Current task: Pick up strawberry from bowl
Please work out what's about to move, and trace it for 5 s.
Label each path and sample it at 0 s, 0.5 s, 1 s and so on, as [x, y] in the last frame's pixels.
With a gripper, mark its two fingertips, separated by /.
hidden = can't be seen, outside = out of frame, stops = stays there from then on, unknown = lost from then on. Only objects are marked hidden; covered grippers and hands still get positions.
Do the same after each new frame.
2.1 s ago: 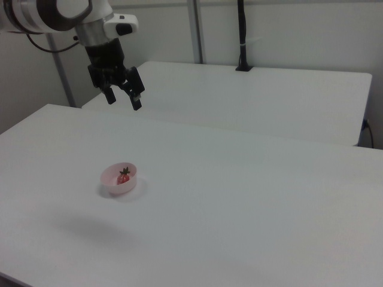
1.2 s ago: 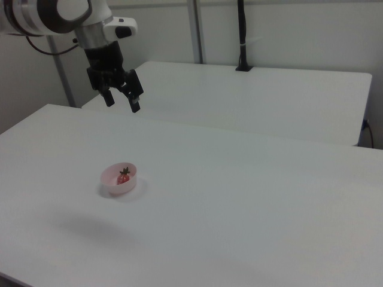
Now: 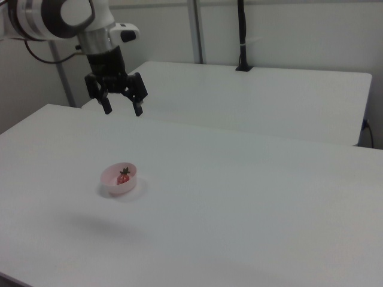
red strawberry: [123, 178] [123, 178] [123, 178] [123, 178] [123, 178] [120, 177] [118, 180] [117, 180] stops
gripper: [139, 114]/[111, 113] [131, 129]/[107, 127] [122, 155]/[102, 151] [127, 170]/[113, 165] [128, 175]/[114, 171] [129, 184]/[114, 181] [128, 182]/[117, 179] [129, 178]/[117, 176] [125, 182]/[109, 179] [119, 179]/[113, 178] [119, 178]/[114, 177]

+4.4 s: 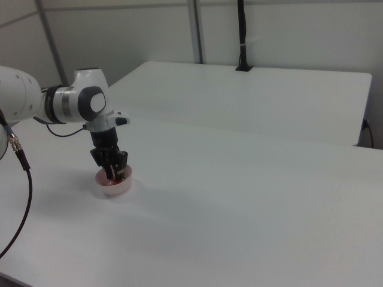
red strawberry: [116, 179] [114, 180] [113, 180] [111, 180] [111, 180] [111, 180] [111, 180] [109, 181] [107, 182] [106, 181] [110, 174]
gripper: [120, 180]/[112, 178] [118, 179]/[113, 178] [119, 176]/[115, 175] [121, 183]/[106, 181] [123, 186]/[107, 182] [123, 184]/[112, 181] [123, 184]/[115, 182] [122, 184]/[115, 183] [120, 187]/[103, 183] [114, 189]/[104, 187] [119, 182]/[111, 180]

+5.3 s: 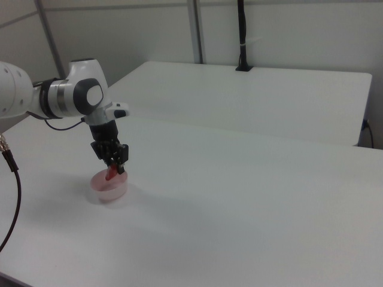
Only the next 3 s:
red strawberry: [112, 170] [131, 170] [146, 179] [159, 193] [172, 208] [175, 211] [175, 211]
gripper: [122, 173]/[114, 172] [134, 168]/[124, 167] [173, 193]/[163, 191] [182, 213]/[171, 211] [189, 201]/[168, 195] [160, 127]/[138, 118] [134, 110]/[112, 101]

